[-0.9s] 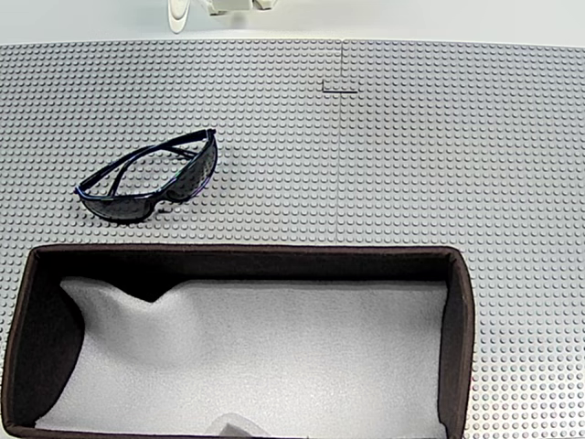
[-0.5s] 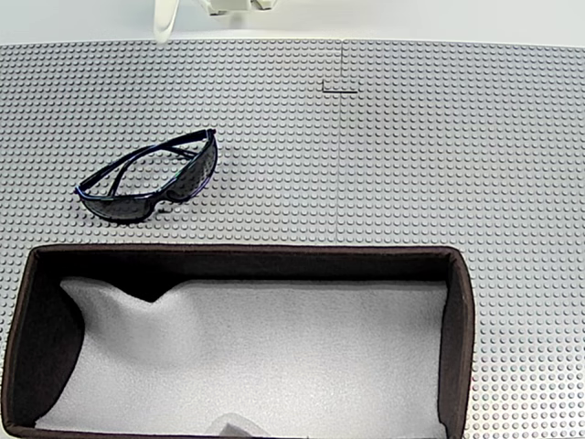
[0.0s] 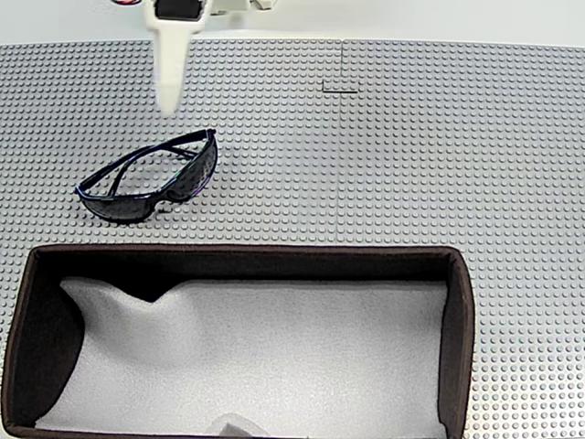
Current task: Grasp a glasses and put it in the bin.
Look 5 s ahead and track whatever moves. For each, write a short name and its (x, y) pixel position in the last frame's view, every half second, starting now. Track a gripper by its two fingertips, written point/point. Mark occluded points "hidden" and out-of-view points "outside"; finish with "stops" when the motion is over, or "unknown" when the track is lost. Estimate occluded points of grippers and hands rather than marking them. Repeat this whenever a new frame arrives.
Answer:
black sunglasses with pink accents: (151, 179) (151, 179) (151, 179) (151, 179) (139, 165) (135, 141) (143, 186) (155, 279) (217, 344) (238, 369) (235, 370)
white robot gripper: (167, 113)/(166, 106) (174, 148)/(173, 134) (179, 173)/(177, 152) (181, 183)/(178, 156) (181, 177)/(179, 161) (171, 135)/(169, 127) (175, 168)/(173, 159) (192, 255)/(187, 241) (191, 240)/(181, 240) (152, 63)/(148, 88) (158, 3)/(157, 18)

